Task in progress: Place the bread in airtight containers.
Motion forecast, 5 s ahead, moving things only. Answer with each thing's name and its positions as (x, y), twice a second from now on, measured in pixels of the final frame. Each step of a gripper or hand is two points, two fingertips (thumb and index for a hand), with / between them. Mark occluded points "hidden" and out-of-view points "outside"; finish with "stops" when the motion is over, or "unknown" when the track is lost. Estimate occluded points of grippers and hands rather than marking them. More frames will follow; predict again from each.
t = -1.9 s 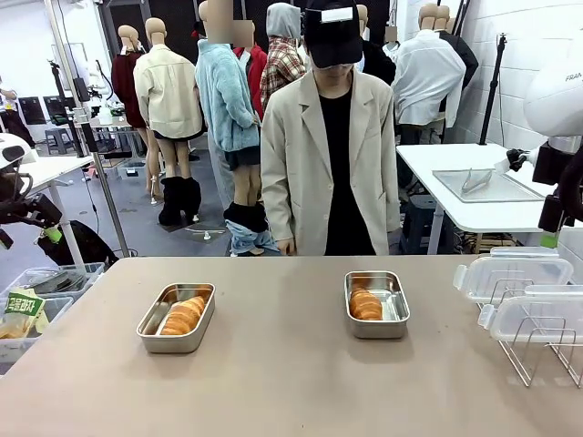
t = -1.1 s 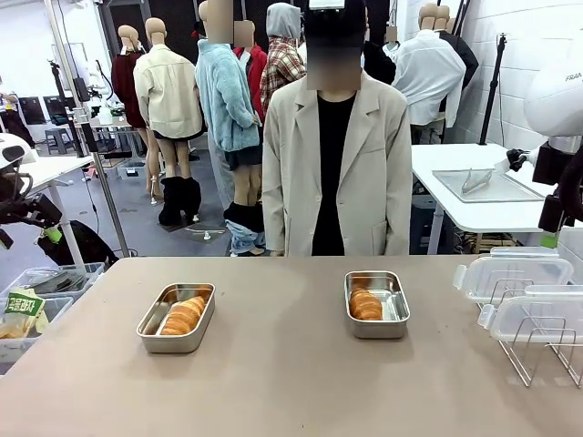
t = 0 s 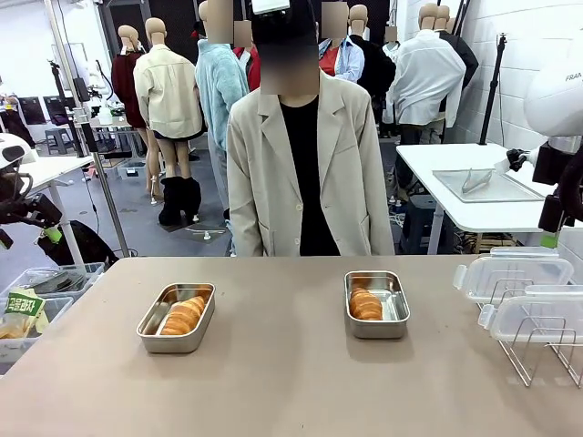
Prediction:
clear plastic lid: (545, 316) (545, 316) (545, 316) (545, 316) (545, 316) (545, 316) (542, 306) (539, 297) (501, 240) (462, 184) (423, 146)
robot's right gripper: (568, 227)/(549, 247) (566, 234)/(568, 261) (554, 261)/outside (533, 274)/(552, 306) (530, 283)/(546, 315) (533, 292)/(550, 319) (539, 296)/(545, 306) (546, 287)/(549, 290) (553, 232)/(556, 236) (501, 153)/(502, 158) (423, 135)/(424, 139)

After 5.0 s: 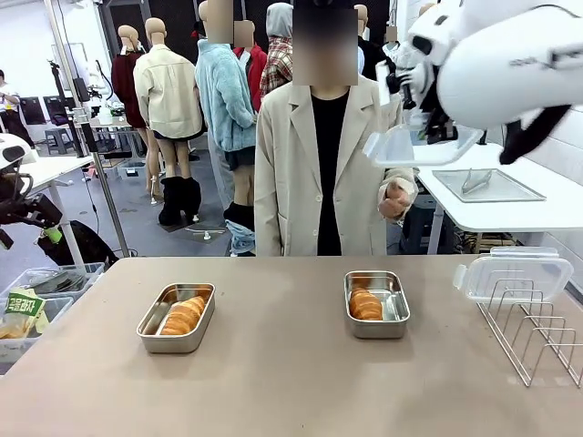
clear plastic lid: (423, 146) (424, 150) (424, 161) (420, 197) (402, 190) (387, 189) (378, 188) (370, 191) (346, 204) (351, 213) (370, 259)
hand on the left: outside outside outside outside outside outside outside outside (319, 206)/(312, 218) (331, 213)/(322, 226) (347, 257)/(332, 266)
hand on the right: (391, 187)/(384, 200) (396, 178)/(404, 181) (400, 177)/(418, 173) (401, 204)/(414, 208) (387, 198)/(400, 203) (373, 197)/(386, 201) (365, 194)/(378, 199) (361, 198)/(374, 202) (356, 202)/(369, 218) (369, 216)/(379, 221) (394, 255)/(404, 258)
robot's right gripper: (423, 135)/(424, 139) (420, 144)/(421, 147) (423, 142)/(424, 146) (442, 129)/(447, 141) (539, 115)/(559, 148) (552, 171)/(575, 199) (540, 202)/(558, 226) (537, 223)/(552, 247) stops

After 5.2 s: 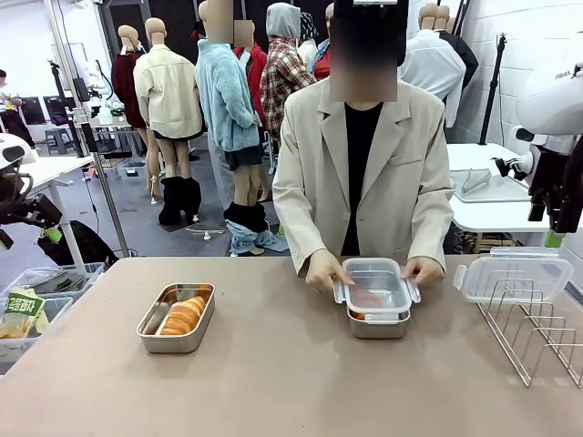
hand on the left: (352, 282)/(334, 290) (353, 291)/(332, 296) (352, 296)/(340, 302) (364, 300)/(358, 311) (382, 302)/(383, 317) (382, 297)/(383, 314) (344, 226)/(337, 234) outside outside outside outside
hand on the right: (403, 276)/(415, 283) (400, 286)/(420, 294) (399, 292)/(413, 301) (387, 281)/(397, 294) (370, 262)/(378, 279) (371, 261)/(377, 275) (354, 229)/(360, 234) outside outside outside outside
robot's right gripper: (537, 223)/(552, 247) (537, 223)/(552, 247) (537, 223)/(552, 247) (537, 223)/(552, 247) (537, 223)/(552, 247) (537, 223)/(552, 247) (537, 223)/(552, 247) (536, 224)/(552, 248) (532, 231)/(549, 254) (531, 232)/(548, 255) (513, 248)/(529, 271)

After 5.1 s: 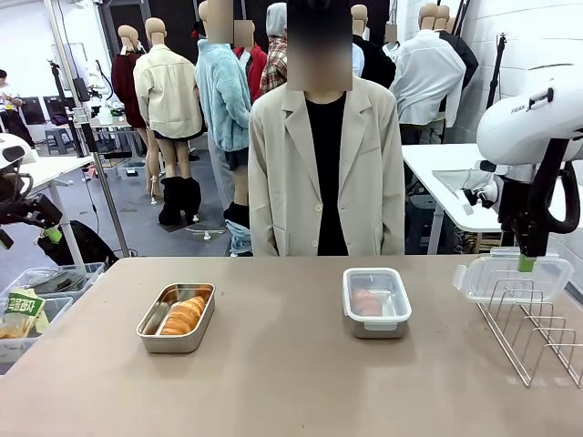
clear plastic lid: (515, 278) (514, 277) (514, 276) (513, 272) (514, 260) (505, 228) (466, 192) (436, 189) (437, 188) (420, 194) (391, 198)
hand on the right: outside outside outside outside outside outside outside (386, 212)/(397, 215) (409, 201)/(433, 197) (398, 204)/(416, 204) (376, 203)/(389, 206)
robot's right gripper: (509, 250)/(525, 272) (500, 256)/(515, 279) (501, 262)/(510, 277) (504, 267)/(506, 269) (505, 262)/(506, 264) (510, 217)/(512, 220) (454, 182)/(455, 184) (431, 183)/(432, 185) (432, 180)/(433, 182) (449, 173)/(457, 186) (512, 182)/(536, 200)

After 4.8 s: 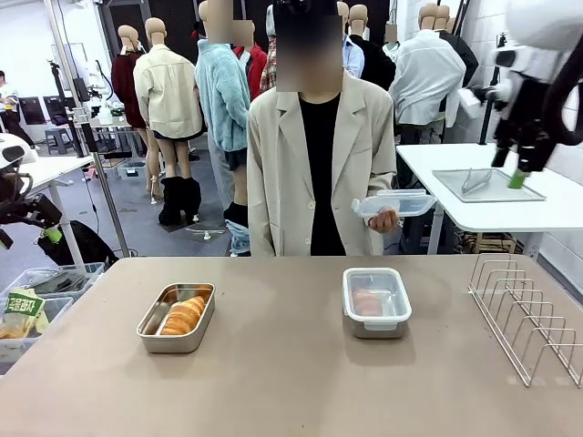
clear plastic lid: (395, 203) (384, 193) (375, 198) (364, 208) (343, 217) (307, 215) (222, 241) (181, 290) (179, 304) (181, 300) (181, 300)
hand on the left: outside outside outside outside (291, 233)/(283, 240) (283, 214)/(277, 226) (202, 242)/(192, 253) (159, 283)/(144, 291) (156, 299)/(141, 305) (161, 299)/(145, 309) (166, 306)/(146, 325)
hand on the right: (378, 208)/(393, 211) (373, 199)/(385, 202) (364, 203)/(378, 207) (360, 206)/(376, 216) (354, 210)/(369, 226) (328, 211)/(338, 238) (256, 239)/(257, 251) (214, 275)/(224, 286) (207, 291)/(221, 304) (199, 294)/(212, 311) (182, 305)/(192, 324)
robot's right gripper: (496, 169)/(511, 187) (508, 199)/(534, 215) (503, 196)/(529, 213) stops

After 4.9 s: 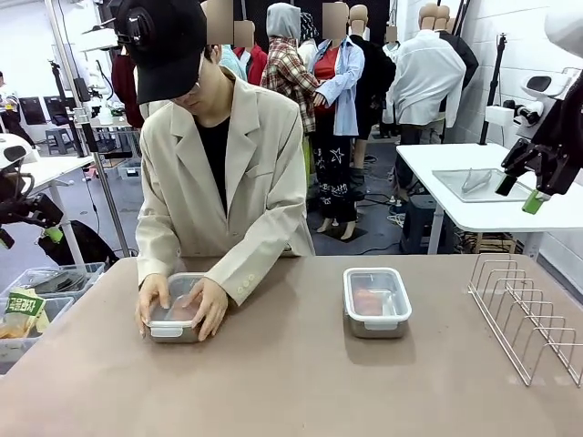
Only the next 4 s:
hand on the left: (166, 306)/(146, 326) (168, 307)/(148, 320) (182, 319)/(171, 334) (184, 317)/(168, 332) (215, 285)/(201, 295) outside outside outside outside
hand on the right: (182, 305)/(193, 326) (183, 305)/(188, 319) (180, 284)/(181, 293) (186, 279)/(188, 289) (260, 267)/(264, 274) outside outside outside outside

